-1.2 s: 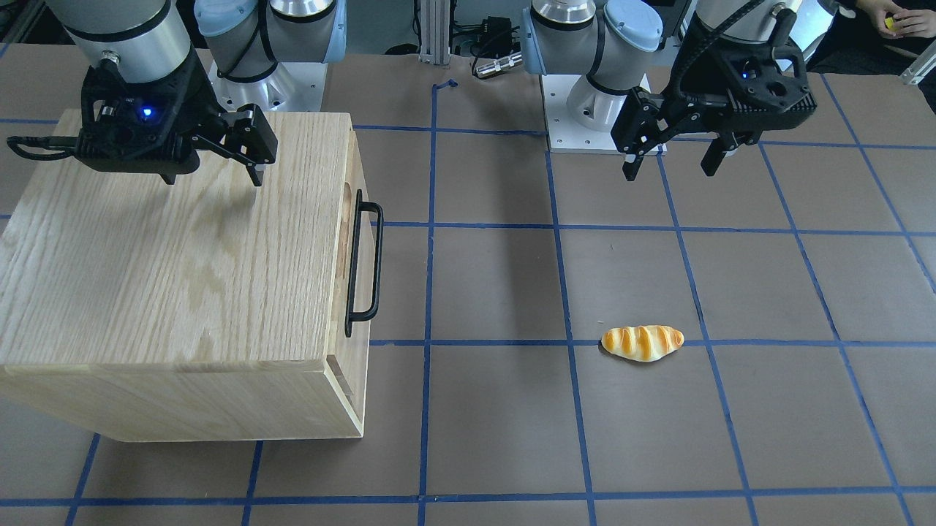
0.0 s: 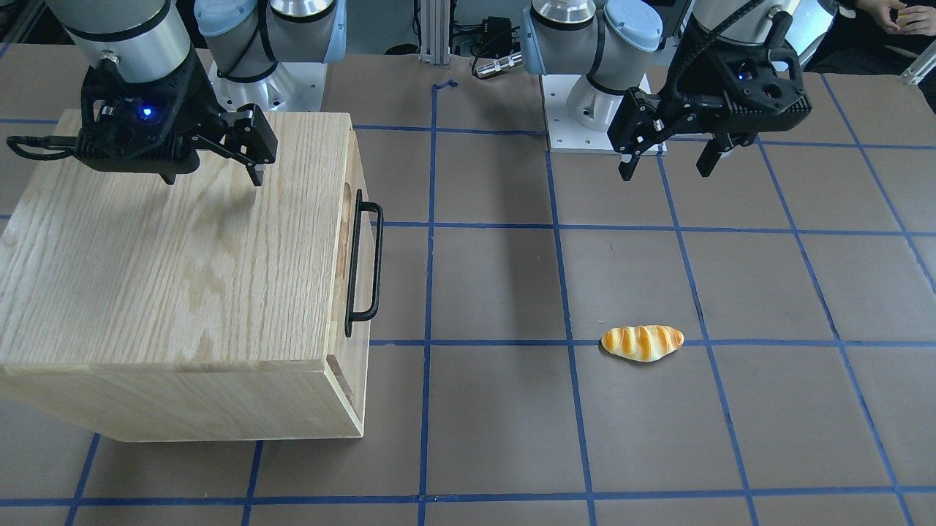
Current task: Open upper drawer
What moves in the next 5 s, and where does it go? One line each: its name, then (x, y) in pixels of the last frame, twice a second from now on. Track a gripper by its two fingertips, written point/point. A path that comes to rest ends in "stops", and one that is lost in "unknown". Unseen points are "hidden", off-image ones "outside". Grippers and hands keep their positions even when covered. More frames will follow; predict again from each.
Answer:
wooden upper drawer with black handle: (246, 263) (246, 263) (246, 263) (246, 263) (246, 263) (246, 263) (246, 263) (274, 263) (316, 263) (376, 263) (413, 263)
robot's left gripper: (701, 166)/(627, 173) (677, 178)/(604, 183) (579, 213)/(511, 210) (505, 247)/(440, 237) (471, 268)/(409, 256) (449, 270)/(387, 255) (434, 269)/(374, 253) (445, 276)/(385, 262) (488, 286)/(428, 277) (559, 294)/(499, 293) (614, 287)/(554, 292)

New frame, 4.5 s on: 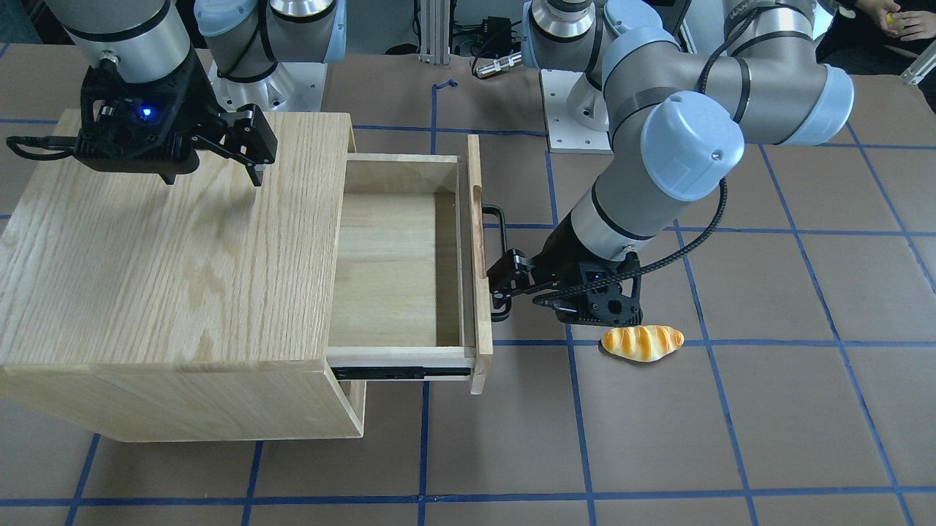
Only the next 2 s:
wooden upper drawer with black handle: (380, 263) (415, 263) (429, 263) stops
robot's left gripper: (563, 295)/(504, 294) (616, 286)/(556, 291) (649, 222)/(580, 226) (665, 165)/(594, 171) (674, 178)/(602, 184)

